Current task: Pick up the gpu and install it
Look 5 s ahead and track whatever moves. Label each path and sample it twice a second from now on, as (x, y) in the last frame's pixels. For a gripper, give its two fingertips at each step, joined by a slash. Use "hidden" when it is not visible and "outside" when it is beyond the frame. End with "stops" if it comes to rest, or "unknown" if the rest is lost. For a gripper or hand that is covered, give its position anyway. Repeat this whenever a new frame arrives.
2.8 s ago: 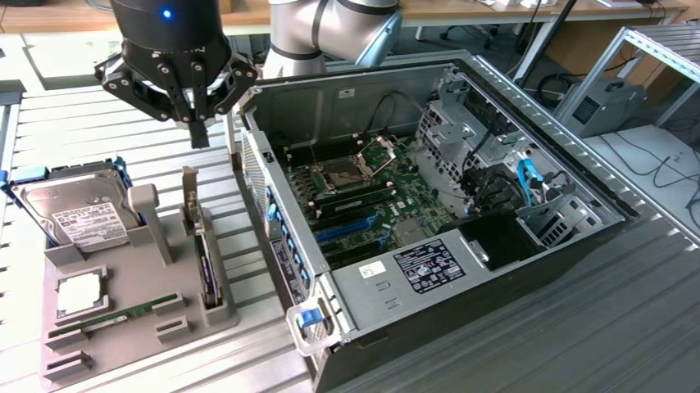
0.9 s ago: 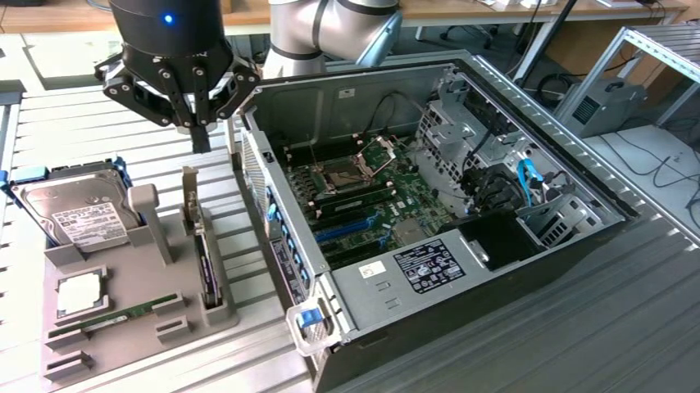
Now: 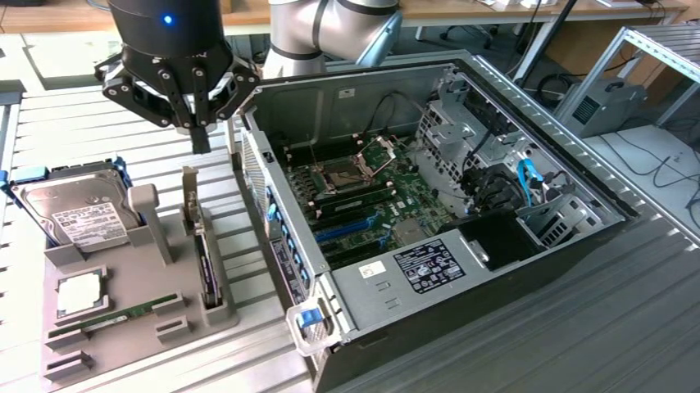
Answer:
gripper: (203, 148)/(202, 148) (198, 151)/(197, 151) (198, 158)/(197, 158) (200, 165)/(199, 165) (200, 167)/(200, 167) (201, 168)/(200, 168) (201, 170)/(200, 170) stops

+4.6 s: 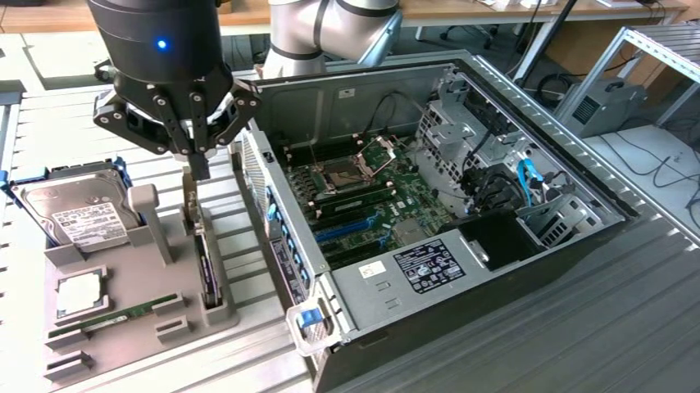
gripper: (202, 174)/(201, 174) (202, 175)/(202, 175) (203, 176)/(202, 176) (203, 177)/(202, 177) (203, 178)/(203, 178) (204, 180)/(203, 180) (204, 181)/(204, 181) (205, 184)/(204, 184) stops

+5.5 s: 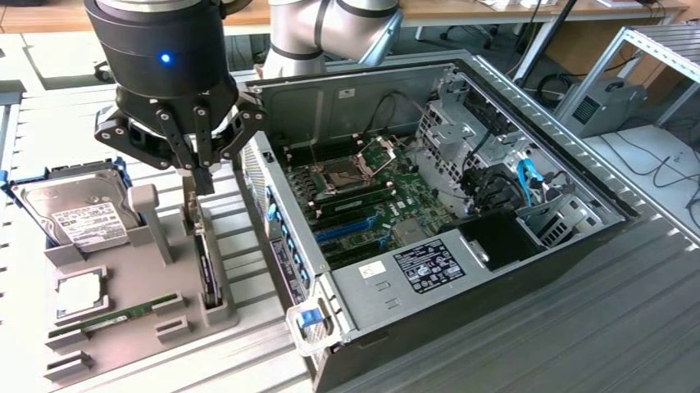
gripper: (206, 189)/(205, 189) (206, 189)/(205, 189) (212, 188)/(200, 190) (226, 184)/(185, 192) stops

